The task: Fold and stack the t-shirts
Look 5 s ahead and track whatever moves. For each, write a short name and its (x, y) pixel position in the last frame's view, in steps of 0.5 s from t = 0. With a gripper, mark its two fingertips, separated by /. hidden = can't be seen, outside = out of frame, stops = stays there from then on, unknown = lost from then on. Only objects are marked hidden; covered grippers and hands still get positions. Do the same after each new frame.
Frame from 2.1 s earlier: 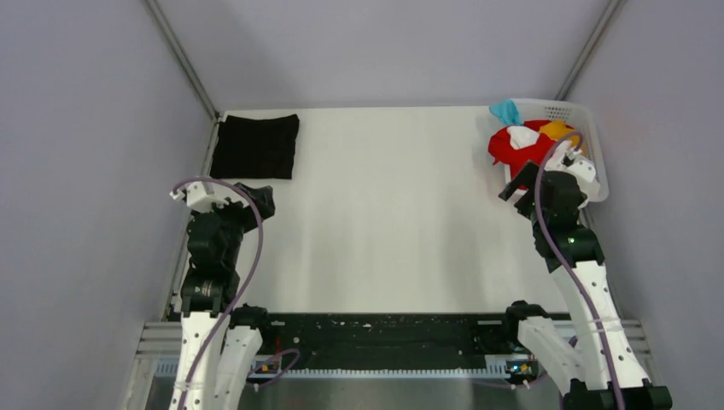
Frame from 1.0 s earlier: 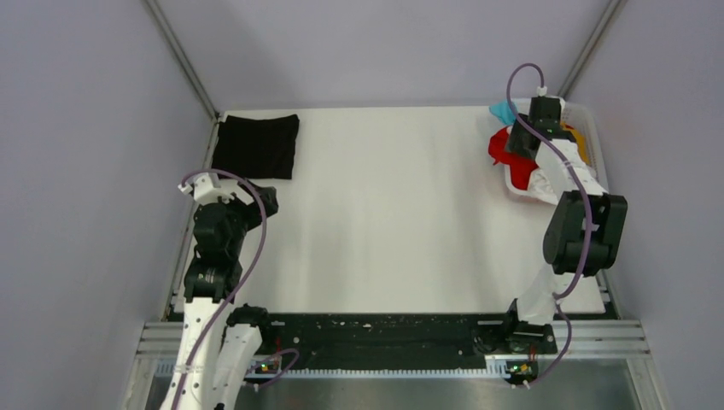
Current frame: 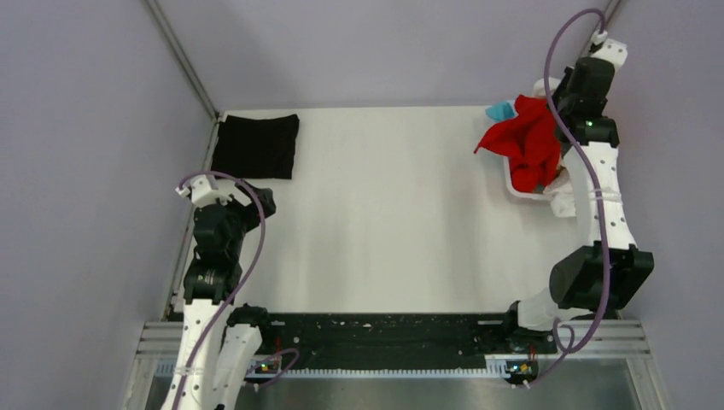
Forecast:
red t-shirt: (529, 140) (532, 146) (534, 152) (538, 151) (540, 142) (521, 117) (423, 119) (334, 172) (381, 210) stops
robot's left gripper: (242, 207)/(268, 190) (242, 207)/(269, 190) (244, 209)/(270, 192) (243, 209)/(270, 192) (242, 210)/(269, 193) (241, 209)/(268, 192) (244, 209)/(270, 192) (245, 213)/(270, 194) (265, 226)/(289, 207) (295, 263)/(315, 247) (312, 250)/(312, 250)
robot's right gripper: (562, 96)/(563, 96) (589, 65)/(590, 66) (564, 117)/(597, 134) (525, 132)/(557, 148) (545, 130)/(545, 130) (563, 17)/(564, 17) (400, 8)/(401, 7) (420, 131)/(421, 131) (446, 183)/(477, 189) (439, 217)/(470, 222) (432, 242)/(463, 244)

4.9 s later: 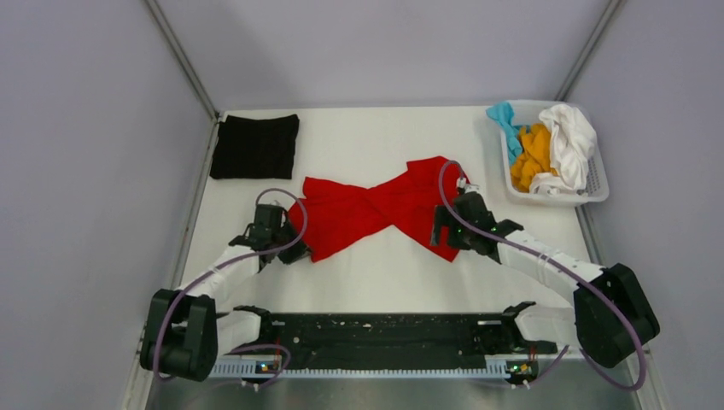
red t-shirt: (381, 210) (381, 207) (371, 197) (364, 172) (382, 199) (369, 197) (371, 226) (372, 226) (376, 221) (388, 205) (391, 200)
robot's left gripper: (312, 251)/(312, 251) (308, 241)/(308, 241) (289, 198)/(289, 198) (214, 152)/(214, 152) (176, 138)/(176, 138) (279, 72)/(279, 72) (301, 144)/(327, 136) (305, 168)/(331, 157) (315, 193)/(341, 182) (326, 166)/(351, 155) (327, 166)/(352, 157)
robot's right gripper: (432, 237)/(462, 240) (433, 245)/(453, 245) (452, 212)/(453, 212) (527, 112)/(528, 113) (585, 84)/(585, 84) (497, 109)/(498, 109) (452, 142)/(481, 149) (437, 167)/(467, 173) (436, 199)/(466, 206) (448, 162)/(475, 171) (449, 165)/(478, 173)

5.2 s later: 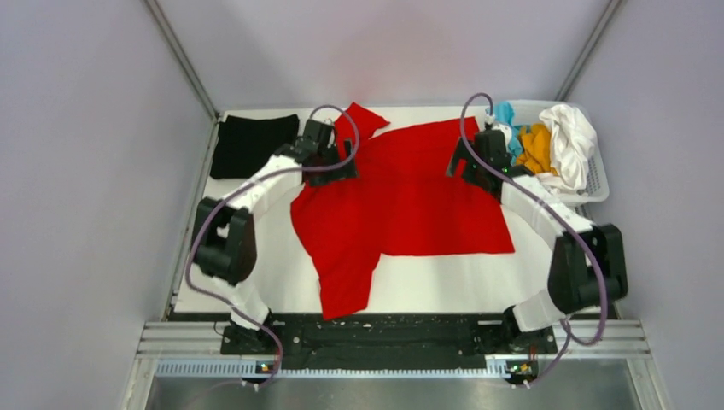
red t-shirt: (391, 200) (391, 200) (391, 200) (391, 200) (391, 200) (391, 201) (391, 207) (390, 211) (392, 202) (393, 190) (393, 184)
robot's left gripper: (330, 183)/(358, 177) (335, 286)/(364, 288) (330, 302)/(348, 302) (340, 300)/(340, 300) (336, 302)/(336, 302) (336, 302)/(336, 302) (332, 314)/(332, 314) (334, 321)/(334, 321) (347, 245)/(347, 245) (335, 197)/(335, 197) (340, 170)/(340, 170)
robot's right gripper: (452, 169)/(483, 179) (468, 201)/(497, 215) (472, 205)/(501, 221) (480, 214)/(509, 232) (496, 244)/(516, 261) (503, 239)/(504, 240) (505, 255)/(506, 256) (500, 267)/(501, 267) (499, 244)/(500, 244) (501, 211)/(502, 211) (502, 208)/(502, 209)

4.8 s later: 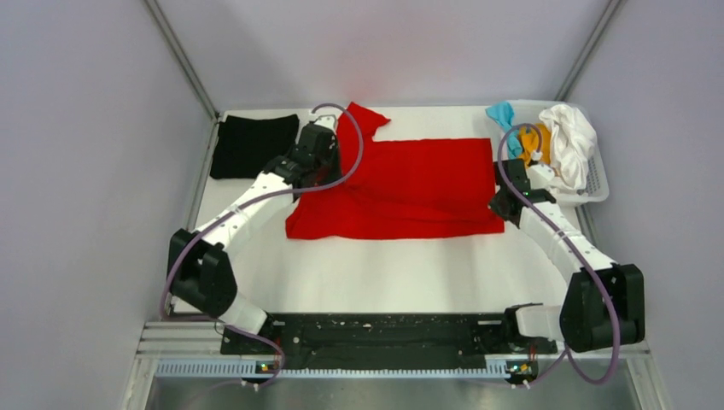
red t-shirt: (393, 185) (393, 183) (393, 183) (392, 196) (390, 226) (387, 242) stops
robot's left gripper: (340, 174)/(340, 174) (319, 154)/(345, 151) (328, 191)/(354, 183) (324, 217)/(349, 206) (317, 272)/(344, 261) (314, 228)/(344, 219) (311, 148)/(340, 140) (319, 153)/(343, 147) (323, 157)/(340, 155) (338, 156)/(338, 156) (332, 155)/(332, 155)
robot's right gripper: (502, 208)/(502, 208) (492, 186)/(508, 199) (454, 191)/(482, 206) (446, 206)/(473, 219) (453, 256)/(482, 272) (457, 230)/(488, 244) (463, 200)/(494, 214) (463, 201)/(494, 215) (461, 201)/(492, 214) (462, 201)/(492, 214) (464, 176)/(490, 187)

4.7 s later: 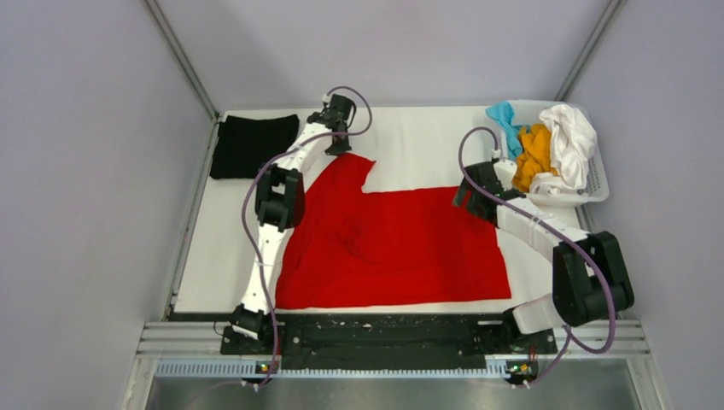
red t-shirt: (387, 242) (386, 242) (386, 242) (386, 242) (386, 243) (388, 247) (388, 252) (388, 256) (391, 260) stops
robot's left gripper: (337, 155)/(337, 155) (324, 154)/(324, 154) (324, 154)/(324, 154) (323, 152)/(323, 152) (325, 147)/(325, 147) (331, 177)/(331, 177) (318, 189)/(318, 189) (310, 206)/(310, 206) (311, 251)/(311, 251) (303, 285)/(313, 282) (295, 278)/(326, 271)
robot's right gripper: (464, 201)/(493, 213) (465, 171)/(489, 181) (474, 178)/(490, 185) (486, 191)/(488, 192) (487, 188)/(488, 188) (485, 197)/(485, 198) (495, 205)/(495, 205) (498, 206)/(499, 206) (501, 206)/(501, 206) (498, 220)/(509, 223) (479, 217)/(513, 229)

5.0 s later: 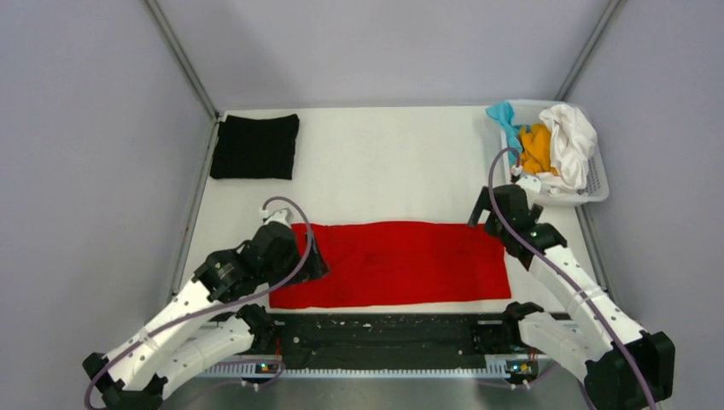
red t-shirt: (391, 264) (391, 262) (397, 252) (400, 239) (399, 220) (399, 205) (392, 210) stops
robot's left gripper: (297, 277)/(328, 270) (319, 259)/(348, 249) (325, 238)/(350, 223) (326, 219)/(349, 203) (332, 189)/(354, 173) (380, 132)/(390, 112) (409, 130)/(420, 112) (392, 120)/(404, 103) (380, 64)/(404, 52) (335, 241)/(361, 234) (334, 288)/(360, 282)
robot's right gripper: (477, 216)/(511, 228) (435, 225)/(464, 231) (461, 210)/(489, 222) (475, 202)/(504, 215) (447, 222)/(477, 229) (409, 256)/(438, 253) (382, 290)/(404, 280) (393, 278)/(413, 265) (419, 274)/(446, 275) (426, 290)/(442, 291) (423, 293)/(432, 294)

